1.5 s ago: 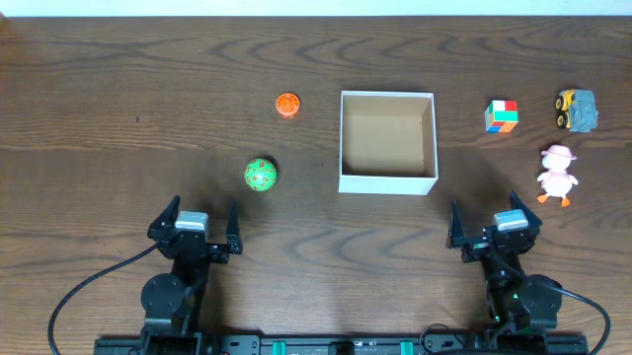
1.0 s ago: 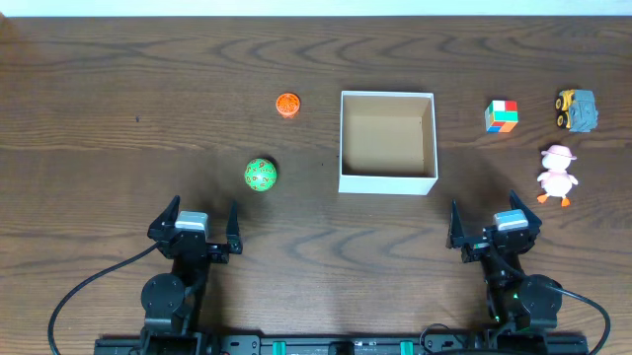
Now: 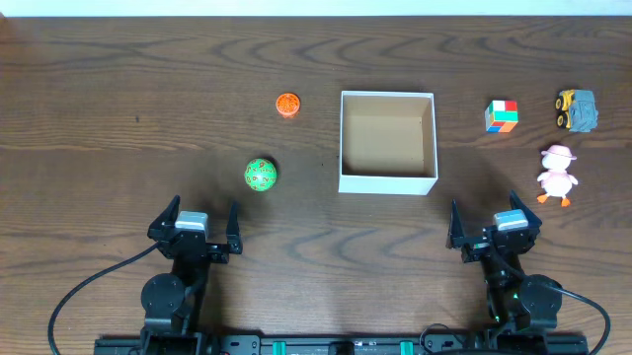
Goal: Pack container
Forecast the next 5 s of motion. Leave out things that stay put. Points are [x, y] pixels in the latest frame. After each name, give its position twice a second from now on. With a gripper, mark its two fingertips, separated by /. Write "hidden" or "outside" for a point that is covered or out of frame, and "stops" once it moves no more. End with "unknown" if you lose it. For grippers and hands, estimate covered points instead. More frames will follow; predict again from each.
robot's right gripper: [453, 201]/[507, 192] [453, 201]/[507, 192] [453, 201]/[507, 192] [453, 201]/[507, 192] [455, 200]/[510, 192] [452, 197]/[509, 186] [468, 180]/[530, 169] [454, 130]/[507, 117] [478, 92]/[536, 91] [483, 64]/[540, 66] [500, 72]/[552, 78]

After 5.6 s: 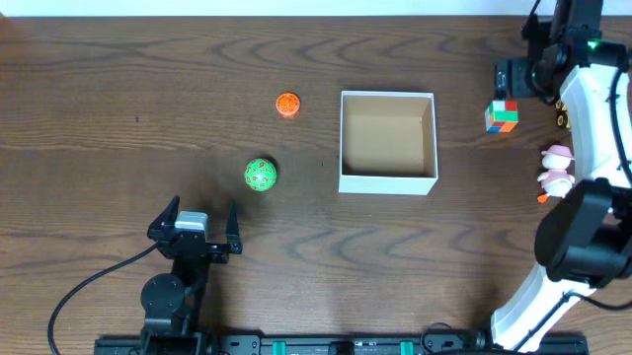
multicolored puzzle cube: [502, 116] [502, 116] [502, 116] [502, 116] [502, 116] [502, 116] [503, 117] [505, 118] [506, 118] [504, 100] [500, 68]
robot's right gripper: [498, 86]/[549, 83] [500, 103]/[547, 103] [489, 104]/[534, 107] [488, 102]/[533, 105] [485, 107]/[529, 111] [480, 117]/[521, 120] [486, 115]/[518, 118] [492, 110]/[517, 112] [492, 113]/[516, 118] [497, 110]/[517, 114] [497, 56]/[520, 59]

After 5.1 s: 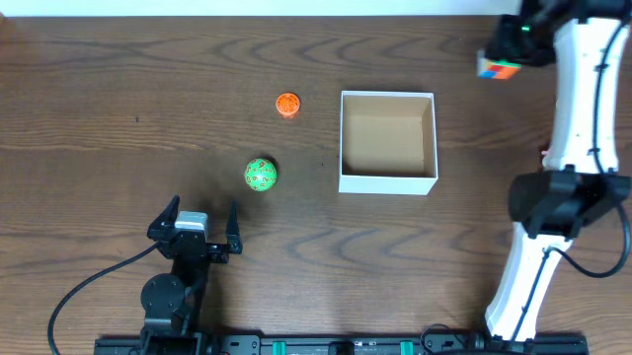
multicolored puzzle cube: [500, 62] [414, 77] [401, 98] [409, 113] [408, 118] [407, 120] stops
robot's right gripper: [477, 54]/[500, 57] [384, 68]/[407, 66] [387, 94]/[410, 95] [400, 105]/[422, 108] [398, 111]/[419, 113] [401, 109]/[424, 111] [397, 108]/[425, 110] [389, 80]/[425, 80] [493, 83]/[552, 81] [527, 131]/[580, 138] [523, 156]/[572, 159]

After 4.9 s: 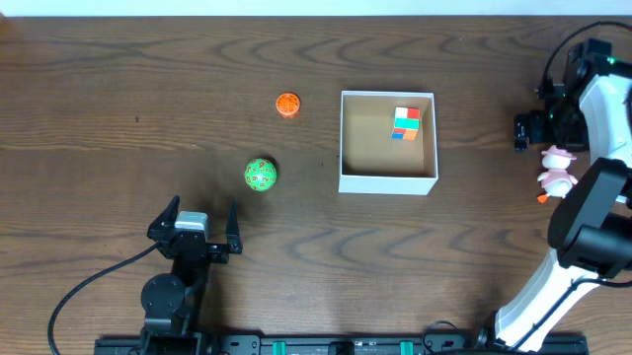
robot's right gripper: [519, 150]/[568, 151] [534, 163]/[582, 169] [529, 171]/[576, 175] [536, 169]/[584, 172] [536, 168]/[584, 171] [533, 172]/[580, 175] [543, 174]/[570, 176] [556, 157]/[571, 159] [553, 105]/[583, 107] [559, 163]/[594, 173] [543, 166]/[578, 177]

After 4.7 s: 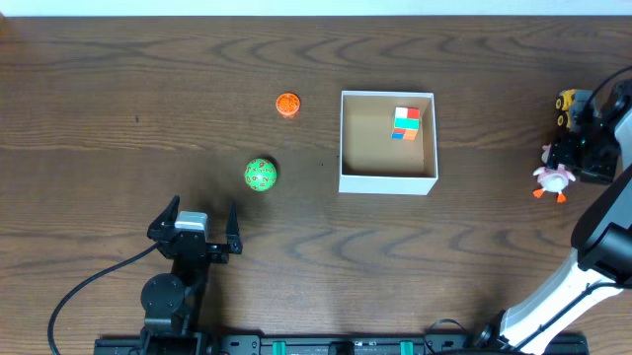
pink toy duck with hat: [554, 171] [551, 170] [549, 169] [551, 143] [508, 104] [437, 86] [396, 90] [385, 102] [389, 123] [400, 145] [400, 145]
robot's right gripper: [547, 168]/[582, 179] [538, 170]/[573, 180] [546, 173]/[557, 177] [550, 144]/[562, 148] [503, 101]/[514, 102] [419, 84]/[431, 81] [380, 93]/[395, 86] [379, 102]/[391, 92] [372, 118]/[386, 103] [369, 111]/[388, 91] [446, 48]/[501, 31]

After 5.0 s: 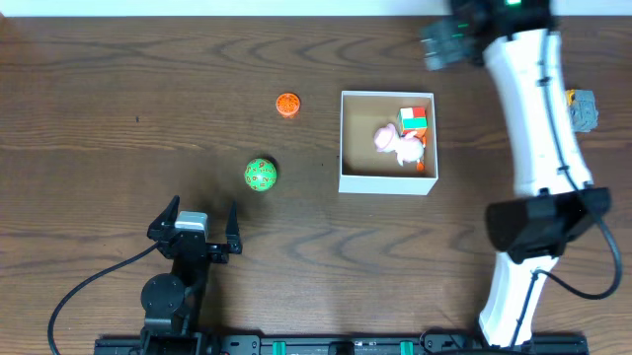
yellow and gray toy truck: [577, 110] [577, 110] [577, 110] [577, 110] [577, 110] [577, 110] [577, 110] [575, 100] [559, 59] [470, 33] [385, 68]
robot's right gripper: [446, 48]/[501, 31] [578, 85]/outside [570, 97]/[622, 101] [559, 103]/[607, 105] [565, 108]/[612, 111] [567, 113]/[607, 115] [577, 112]/[597, 113] [574, 111]/[594, 112] [556, 61]/[577, 60] [468, 39]/[487, 33] [387, 76]/[404, 65]

